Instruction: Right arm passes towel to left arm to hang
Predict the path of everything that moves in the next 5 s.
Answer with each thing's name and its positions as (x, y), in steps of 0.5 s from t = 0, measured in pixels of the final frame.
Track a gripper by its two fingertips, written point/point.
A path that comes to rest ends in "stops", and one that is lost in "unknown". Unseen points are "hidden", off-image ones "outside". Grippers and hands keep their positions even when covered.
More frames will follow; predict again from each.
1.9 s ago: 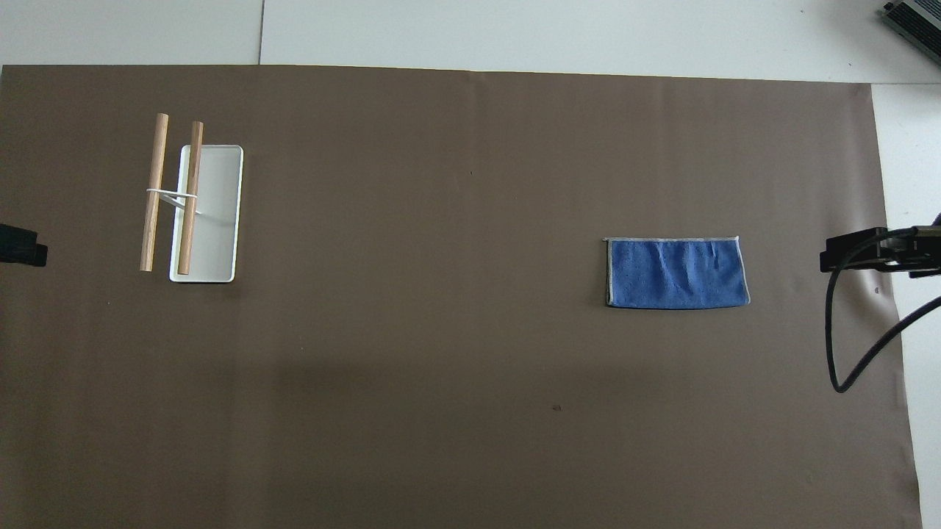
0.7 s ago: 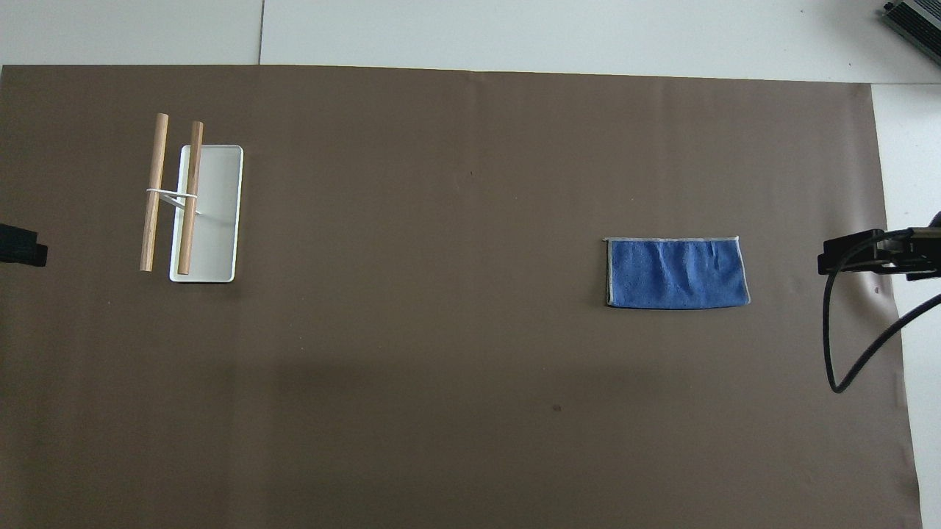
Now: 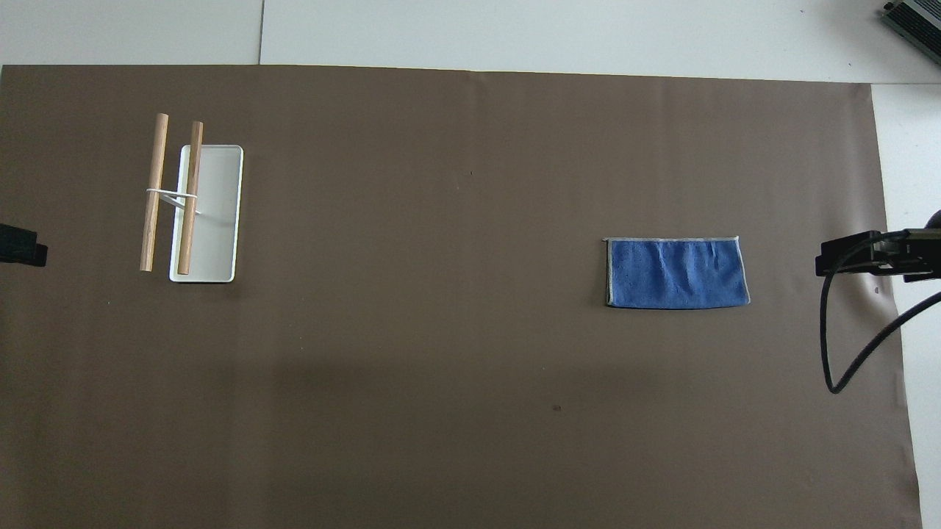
blue towel: (678, 273) (678, 273) (678, 273) (678, 273) (678, 273) (678, 273) (678, 270) (670, 267) (618, 241) (548, 215) (472, 220)
robot's left gripper: (32, 253)/outside (32, 253)/outside (32, 253)/outside (32, 253)/outside (32, 253)/outside (32, 253)/outside (32, 253)/outside (32, 253)/outside (32, 253)/outside (32, 253)/outside (75, 262)/outside
robot's right gripper: (906, 272)/(823, 266) (850, 247)/(778, 242) (740, 238)/(684, 238) (704, 259)/(654, 260) (712, 262)/(663, 260) (704, 266)/(661, 266) (684, 264)/(680, 264) (671, 249)/(669, 250) (635, 213)/(633, 213) (544, 204)/(542, 204) (467, 208)/(465, 208)

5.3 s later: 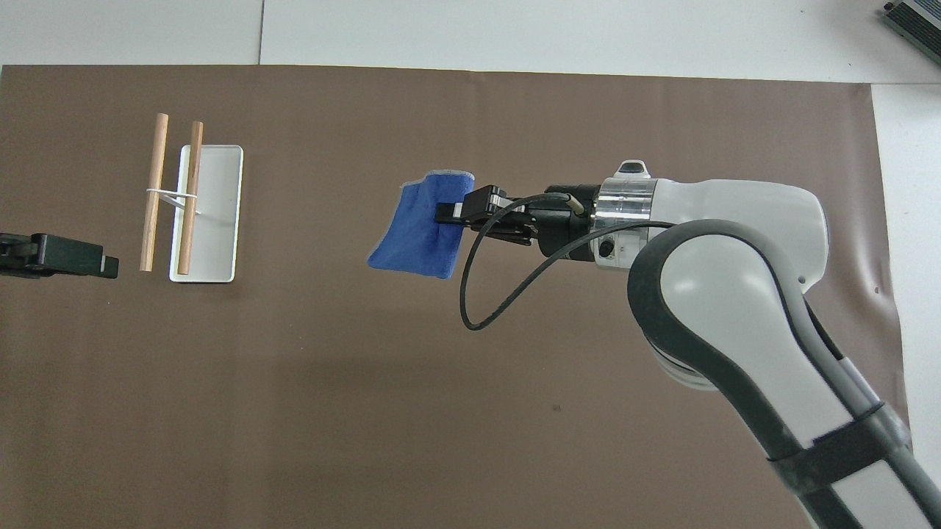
blue towel: (425, 226) (379, 234) (353, 250) (352, 253) (358, 251) (368, 249) (334, 264) (272, 287) (261, 264) (234, 238) (207, 210)
robot's left gripper: (141, 270)/(73, 272) (231, 259)/(176, 301) (297, 243)/(273, 317) (327, 236)/(325, 304) (331, 263)/(330, 269) (329, 265)/(329, 267) (294, 268)/(293, 270) (236, 256)/(235, 257) (229, 239)/(228, 240) (202, 211)/(201, 212) (168, 174)/(167, 175)
robot's right gripper: (420, 214)/(419, 213) (378, 228)/(377, 227) (368, 238)/(366, 236) (367, 239)/(366, 237) (371, 236)/(369, 234) (374, 233)/(372, 231) (459, 221)/(426, 211) (580, 193)/(528, 197) (658, 197)/(598, 201) (734, 208)/(666, 206) (842, 225)/(766, 219)

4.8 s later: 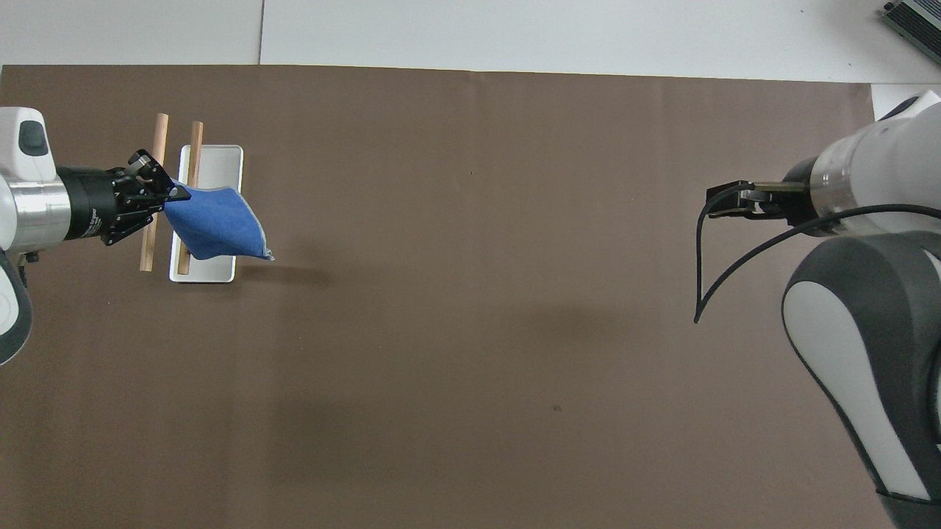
blue towel: (218, 223) (193, 192) (162, 166) (152, 168) (140, 173) (185, 187) stops
robot's left gripper: (180, 189)/(179, 191) (142, 152)/(142, 154) (92, 123)/(93, 124) (80, 139)/(81, 141) (52, 157)/(54, 158) (25, 136)/(66, 182) (25, 128)/(66, 196) (123, 159)/(124, 231) (185, 232)/(139, 281) (149, 256)/(80, 279) (98, 240)/(17, 253)
robot's right gripper: (790, 216)/(717, 209) (911, 248)/(827, 239) outside/(869, 251) outside/(869, 255) outside/(860, 260) outside/(858, 263) stops

